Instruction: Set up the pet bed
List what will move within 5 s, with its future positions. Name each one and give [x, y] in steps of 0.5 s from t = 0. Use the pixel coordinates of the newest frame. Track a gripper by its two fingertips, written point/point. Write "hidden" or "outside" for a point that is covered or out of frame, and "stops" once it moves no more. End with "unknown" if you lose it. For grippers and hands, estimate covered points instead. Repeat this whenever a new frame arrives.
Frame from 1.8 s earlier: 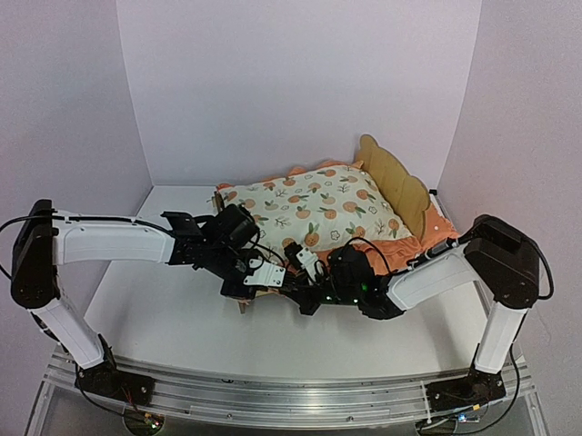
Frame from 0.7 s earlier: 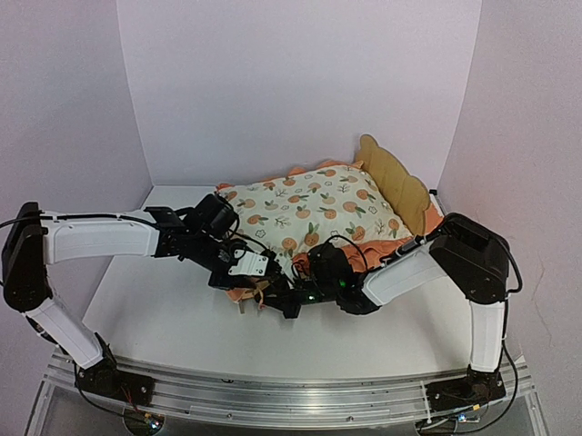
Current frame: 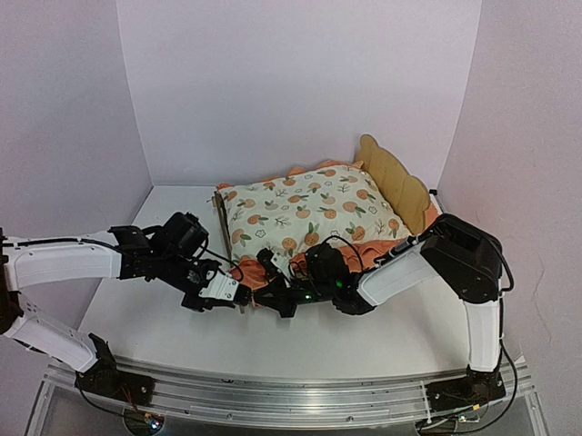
robot's left gripper: [235, 301]/[233, 307] [236, 299]/[234, 308] [238, 297]/[235, 309] [240, 293]/[238, 305] [244, 288]/[242, 298] [242, 295]/[242, 295] [242, 293]/[242, 293] [243, 292]/[243, 292] [233, 297]/[233, 297] [213, 295]/[213, 295] [213, 302]/[213, 302]
robot's right gripper: [253, 297]/[253, 297] [251, 298]/[251, 298] [247, 302]/[247, 302] [246, 301]/[246, 301] [245, 300]/[245, 300] [245, 298]/[245, 298] [258, 310]/[262, 303] [265, 312]/[274, 297] [279, 295]/[279, 295] [296, 269]/[296, 269] [295, 278]/[295, 278]

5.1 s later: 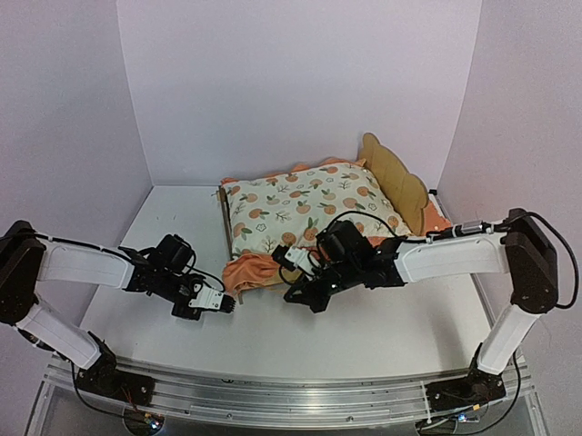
wooden pet bed frame: [324, 222] [324, 222] [324, 222] [324, 222] [324, 222] [324, 222] [324, 222] [324, 222] [322, 222] [302, 225] [268, 231]
fruit-print mattress with orange ruffle: [315, 223] [315, 223] [315, 223] [315, 223] [315, 222] [315, 221] [315, 222] [315, 225] [313, 226] [294, 229] [260, 236]
robot's left gripper: [215, 310]/[215, 310] [210, 320]/[200, 340] [237, 241]/[239, 269] [257, 256]/[257, 281] [254, 266]/[254, 268] [253, 265]/[253, 265] [251, 265]/[251, 272] [252, 256]/[250, 279] [257, 248]/[257, 271] [258, 244]/[259, 267] [270, 249]/[274, 276]
robot's right gripper: [286, 298]/[287, 298] [275, 336]/[283, 323] [362, 224]/[383, 223] [319, 259]/[336, 254] [292, 262]/[306, 256] [299, 255]/[299, 255] [301, 267]/[310, 262] [397, 192]/[419, 192] [412, 196]/[424, 197] [394, 213]/[400, 212] [342, 239]/[355, 236]

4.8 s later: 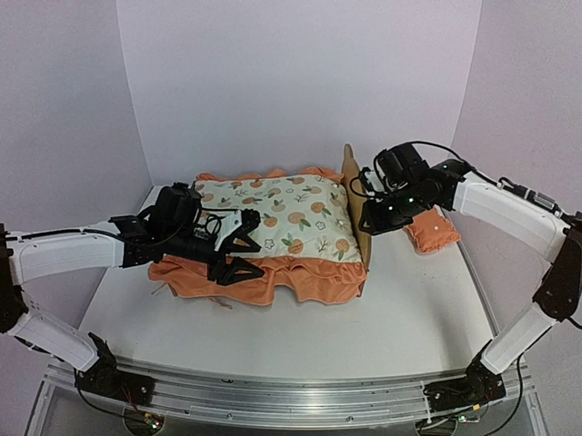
wooden pet bed frame: [271, 231] [262, 232] [256, 233] stops
fruit-print mattress with orange ruffle: [264, 235] [253, 238] [246, 240] [246, 238] [244, 235] stops
robot's left gripper: [259, 250]/[263, 274] [305, 263]/[306, 292] [322, 278]/[321, 294] [321, 277]/[321, 277] [305, 227]/[305, 227] [297, 227]/[297, 227] [292, 231]/[292, 231] [291, 233]/[291, 233] stops
robot's right gripper: [360, 228]/[370, 226] [348, 253]/[369, 249] [373, 262]/[397, 256] [373, 266]/[396, 258] [347, 258]/[357, 251] [317, 273]/[324, 266] [313, 274]/[322, 269] [308, 262]/[320, 257] [308, 270]/[318, 264] [307, 264]/[310, 262] [314, 257]/[314, 257]

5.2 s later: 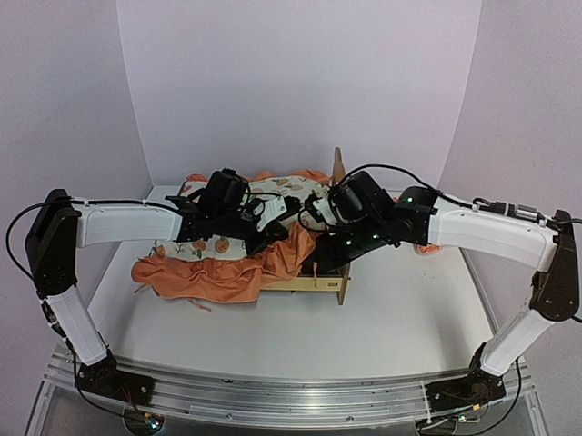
wooden pet bed frame: [256, 231] [256, 231] [256, 231] [255, 231] [254, 232] [253, 233] [253, 231] [252, 226] [252, 222] stops
robot's left gripper: [287, 236]/[287, 236] [292, 244]/[292, 244] [298, 263]/[300, 283] [280, 265]/[280, 290] [284, 276]/[283, 294] [285, 287]/[285, 290] [292, 275]/[292, 277] [294, 269]/[295, 271] [294, 267]/[294, 269] [299, 261]/[300, 263] [292, 262]/[293, 264]
robot's right gripper: [315, 258]/[315, 258] [326, 302]/[337, 298] [343, 302]/[355, 299] [336, 309]/[347, 306] [330, 311]/[341, 308] [330, 316]/[341, 313] [332, 308]/[344, 304] [318, 288]/[338, 282] [314, 277]/[329, 273] [325, 258]/[325, 258] [326, 278]/[326, 278]

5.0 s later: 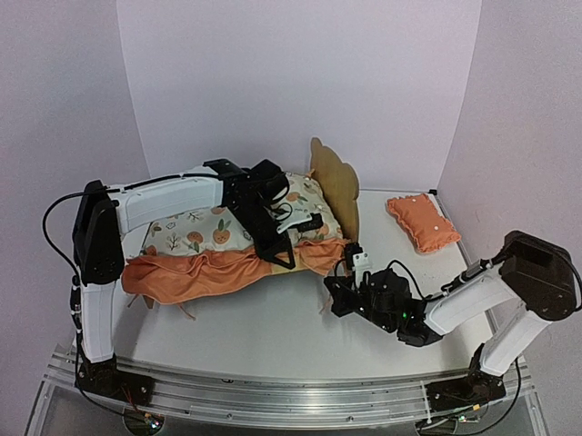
wooden pet bed frame: [251, 221] [251, 232] [251, 234] [254, 236] [261, 241] stops
fruit-print mattress with orange ruffle: [238, 230] [240, 238] [240, 241] [243, 242] [250, 245] stops
robot's left gripper: [292, 264]/[292, 266] [285, 280]/[286, 290] [281, 249]/[283, 280] [292, 340]/[300, 363] [315, 338]/[325, 349] [326, 341]/[327, 341] [324, 343]/[324, 343] [318, 345]/[318, 345] [317, 345]/[317, 345] [314, 345]/[314, 345] [319, 345]/[319, 345]
robot's right gripper: [326, 280]/[326, 280] [326, 304]/[326, 304] [321, 310]/[321, 310] [317, 311]/[317, 311] [325, 314]/[325, 314] [322, 313]/[325, 314] [339, 333]/[356, 336] [334, 345]/[347, 342] [337, 332]/[337, 332] [352, 280]/[352, 280] [357, 349]/[357, 349]

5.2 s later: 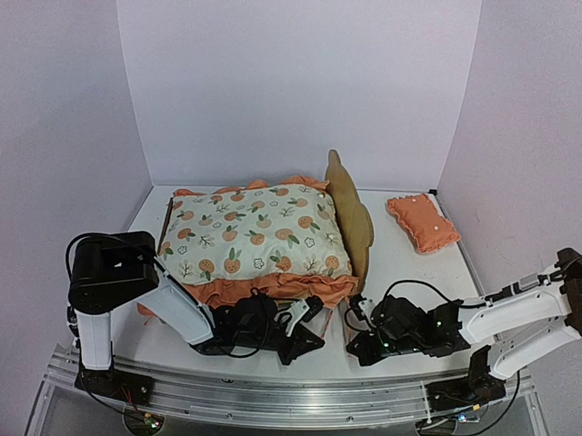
robot's left gripper: [322, 344]/[322, 344] [328, 342]/[328, 342] [334, 344]/[334, 344] [336, 345]/[336, 345] [336, 347]/[336, 347] [333, 343]/[337, 349] [331, 338]/[335, 345] [341, 319]/[347, 327] [342, 303]/[352, 309] [344, 303]/[354, 308] [348, 304]/[354, 306]
robot's right gripper: [349, 348]/[349, 348] [344, 345]/[357, 341] [333, 334]/[344, 334] [326, 330]/[332, 331] [329, 335]/[336, 337] [345, 335]/[345, 335] [372, 331]/[380, 327] [376, 349]/[389, 345] [369, 347]/[382, 342] [370, 349]/[381, 344] [369, 350]/[377, 346]

